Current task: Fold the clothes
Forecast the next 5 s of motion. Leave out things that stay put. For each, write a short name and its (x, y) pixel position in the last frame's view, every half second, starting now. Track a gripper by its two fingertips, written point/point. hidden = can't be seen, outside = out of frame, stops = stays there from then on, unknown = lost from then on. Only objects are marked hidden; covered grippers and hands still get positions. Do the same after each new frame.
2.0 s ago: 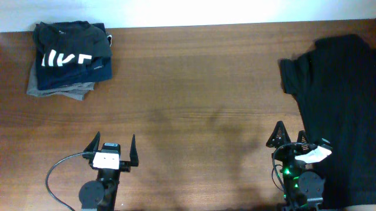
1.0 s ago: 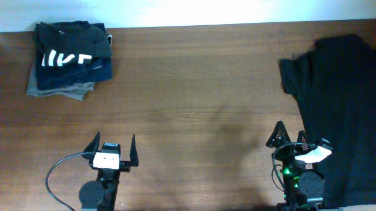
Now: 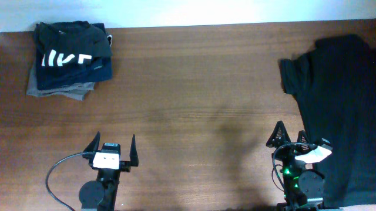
robot's left gripper: (100, 133)/(133, 136) (100, 133)/(132, 136) (100, 133)/(132, 136) (100, 133)/(132, 136) (100, 133)/(133, 136) (100, 134)/(133, 136) (100, 134)/(133, 136) (100, 134)/(133, 136) (100, 134)/(132, 136) (100, 134)/(133, 136) (92, 129)/(127, 130)
robot's right gripper: (280, 122)/(301, 131) (280, 122)/(301, 131) (281, 122)/(302, 131) (290, 121)/(311, 133) (306, 119)/(330, 135) (317, 119)/(352, 137) (279, 122)/(312, 128) (290, 142)/(314, 164) (302, 137)/(317, 163) (310, 129)/(322, 157) (312, 126)/(323, 154)

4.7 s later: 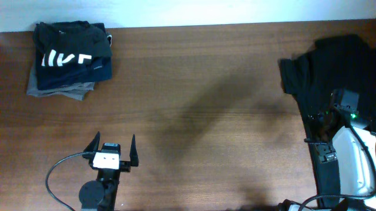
black t-shirt: (340, 114) (340, 114) (340, 114) (340, 114) (340, 114) (340, 114) (340, 114) (340, 114) (340, 114) (338, 112) (335, 108)
robot's left gripper: (100, 134)/(133, 136) (89, 126)/(126, 127) (102, 74)/(138, 85) (170, 16)/(189, 40) (214, 37)/(230, 58) (192, 42)/(215, 57) (168, 56)/(191, 68) (158, 58)/(182, 68) stops
robot's right gripper: (311, 127)/(323, 154) (312, 124)/(323, 152) (312, 121)/(323, 149) (310, 122)/(323, 149) (310, 120)/(324, 146) (302, 94)/(313, 107) (263, 85)/(284, 93) (275, 78)/(300, 78) (281, 87)/(294, 87) (287, 87)/(288, 87) (282, 62)/(282, 62)

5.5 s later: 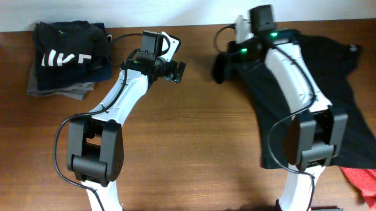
black t-shirt: (304, 100) (286, 97) (283, 97) (283, 97) (283, 97) (283, 97) (283, 97) (283, 97) (283, 96) (282, 89) (272, 69)
red garment: (314, 123) (305, 121) stops
robot's left gripper: (158, 58)/(182, 68) (161, 66)/(184, 76) (176, 86)/(197, 86) (178, 80)/(199, 80) (186, 85)/(196, 85) (191, 79)/(191, 79) (190, 78)/(190, 78) (190, 78)/(190, 78) (190, 78)/(190, 78) (189, 63)/(189, 63) (183, 12)/(183, 12)
robot's right gripper: (226, 56)/(226, 56) (190, 64)/(207, 63) (241, 58)/(262, 63) (257, 79)/(279, 85) (264, 92)/(288, 100) (264, 119)/(291, 134) (241, 149)/(262, 166) (245, 154)/(263, 173) (254, 157)/(264, 169) (263, 150)/(263, 151) (298, 74)/(299, 74)

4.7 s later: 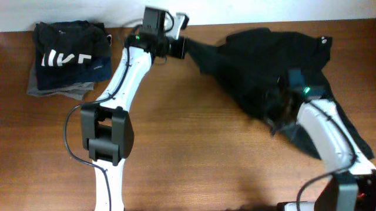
black t-shirt: (282, 82) (265, 60) (234, 57) (209, 63) (198, 67) (195, 70) (192, 72) stops
red garment: (305, 121) (305, 120) (304, 119) (304, 117) (303, 115) (303, 115) (303, 115) (304, 116) (321, 121) (345, 129) (345, 129)
robot's left gripper: (189, 44)/(189, 44) outside outside outside (116, 25)/(116, 25) (119, 27)/(119, 27) stops
robot's right gripper: (277, 124)/(277, 125) (316, 50)/(316, 50) (292, 38)/(292, 38) (263, 30)/(263, 31) (241, 46)/(264, 48) (274, 54)/(278, 55) (260, 74)/(260, 74) (255, 79)/(255, 79) (280, 79)/(281, 79) (313, 74)/(333, 84) (241, 61)/(263, 68)

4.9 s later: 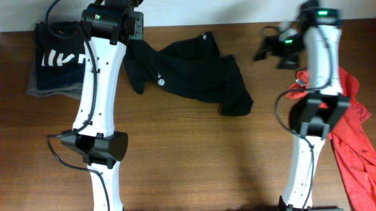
black t-shirt: (192, 73) (192, 73) (192, 73) (192, 73) (192, 73) (195, 46) (203, 21) (209, 30) (183, 41) (173, 45) (173, 46)
robot's left gripper: (122, 27)/(122, 27) (122, 27)/(122, 27) (122, 27)/(122, 27) (122, 27)/(122, 27) (122, 26)/(122, 26) outside outside outside outside outside outside
robot's right gripper: (256, 59)/(278, 66) (226, 63)/(245, 72) (224, 70)/(240, 78) (219, 76)/(235, 84) (228, 77)/(232, 79) (250, 41)/(250, 41) outside (293, 8)/(294, 9) (301, 7)/(305, 9) (265, 21)/(275, 27) (221, 44)/(233, 47)

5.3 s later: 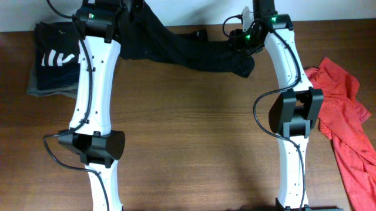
black t-shirt: (173, 46) (173, 46) (173, 46) (173, 46) (174, 46) (185, 47) (193, 48) (195, 58) (197, 67) (199, 77) (199, 77)
robot's left gripper: outside outside outside outside outside outside outside outside outside (108, 43)/(141, 43) (129, 88)/(157, 85)
robot's right gripper: (227, 45)/(241, 45) (225, 47)/(239, 46) (218, 50)/(231, 49) (222, 53)/(231, 52) (230, 48)/(230, 48) (257, 24)/(257, 24) outside outside (316, 2)/(317, 2) (295, 19)/(326, 27) (285, 38)/(315, 45)

